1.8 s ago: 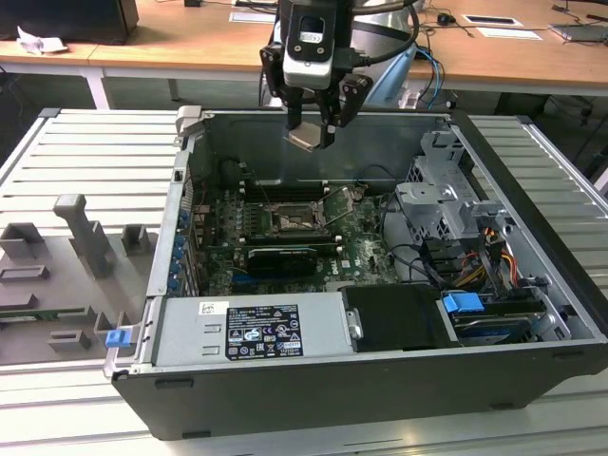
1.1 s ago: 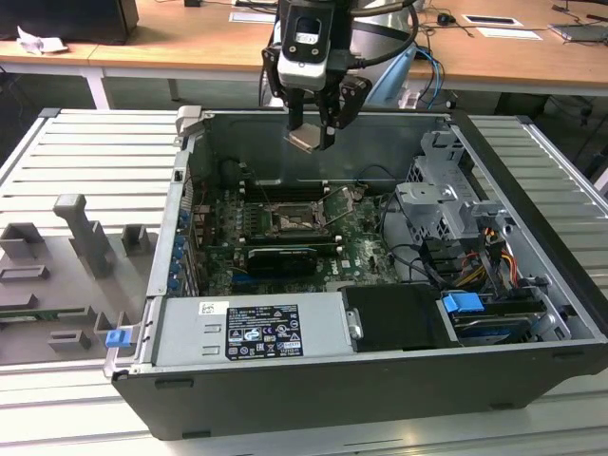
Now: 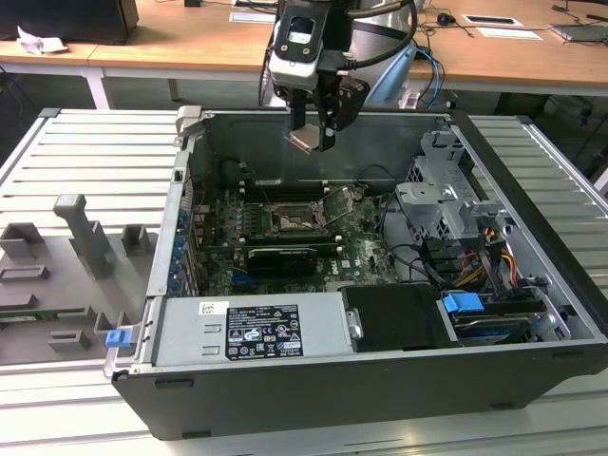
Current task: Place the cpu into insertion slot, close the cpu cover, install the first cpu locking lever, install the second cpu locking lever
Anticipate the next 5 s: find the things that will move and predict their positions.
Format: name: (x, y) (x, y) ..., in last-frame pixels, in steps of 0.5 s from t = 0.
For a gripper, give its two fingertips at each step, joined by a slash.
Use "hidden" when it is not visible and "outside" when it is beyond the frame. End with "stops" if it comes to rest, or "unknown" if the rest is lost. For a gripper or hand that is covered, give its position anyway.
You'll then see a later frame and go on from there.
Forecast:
gripper: (324, 153)/(299, 137) (324, 154)/(300, 137) (323, 154)/(301, 138) (323, 155)/(302, 138) (323, 156)/(303, 138) (323, 157)/(304, 139) (322, 159)/(306, 140) (322, 161)/(307, 141) (322, 163)/(307, 144) stops

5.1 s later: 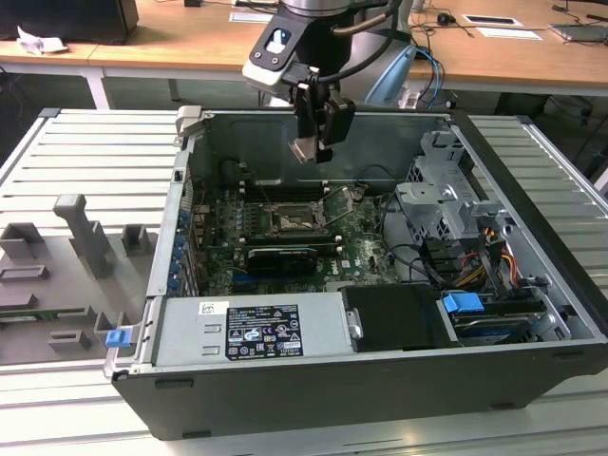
square silver CPU: (310, 148) (310, 150) (309, 151) (309, 152) (309, 154) (308, 158) (308, 164) (308, 167) (309, 169) stops
gripper: (321, 166)/(306, 147) (321, 168)/(306, 148) (321, 169)/(306, 149) (321, 170)/(306, 150) (321, 171)/(306, 152) (320, 175)/(306, 155) (319, 181)/(307, 161) (317, 185)/(308, 164) (315, 187)/(309, 167) stops

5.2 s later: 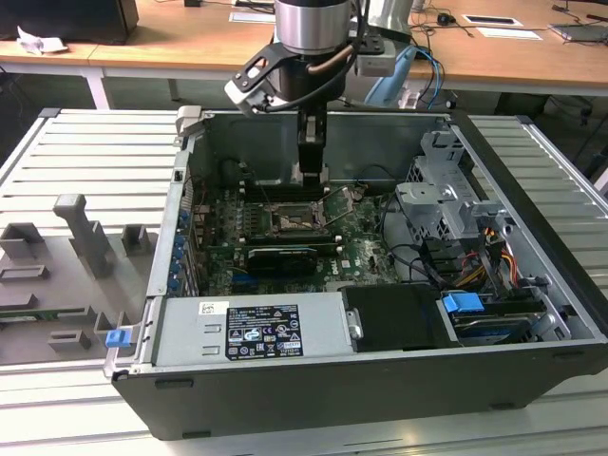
square silver CPU: (310, 174) (307, 178) (304, 182) (302, 186) (300, 189) (300, 192) (299, 195) (299, 197) stops
gripper: (312, 191)/(313, 170) (310, 193)/(313, 172) (306, 194)/(309, 173) (301, 200)/(305, 179) (303, 206)/(302, 185) (304, 211)/(299, 190) (304, 214)/(299, 193) (303, 216)/(298, 195) stops

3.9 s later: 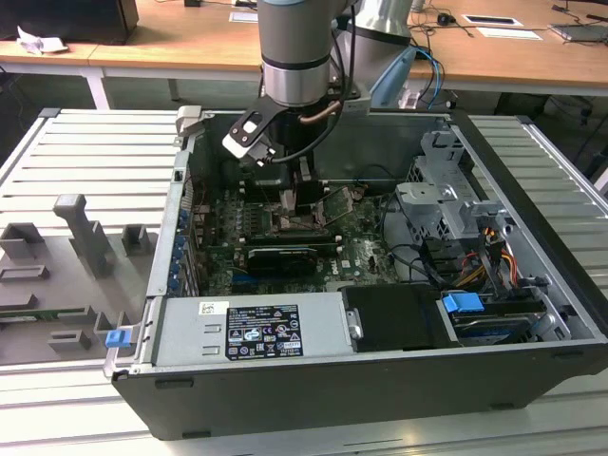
square silver CPU: (298, 199) (298, 200) (298, 201) (298, 202) (297, 204) (298, 207) (298, 209) stops
gripper: (303, 218)/(298, 197) (302, 219)/(298, 198) (302, 220)/(297, 199) (302, 220)/(297, 200) (301, 220)/(296, 200) (300, 223)/(296, 203) (299, 228)/(296, 208) (298, 231)/(296, 211) stops

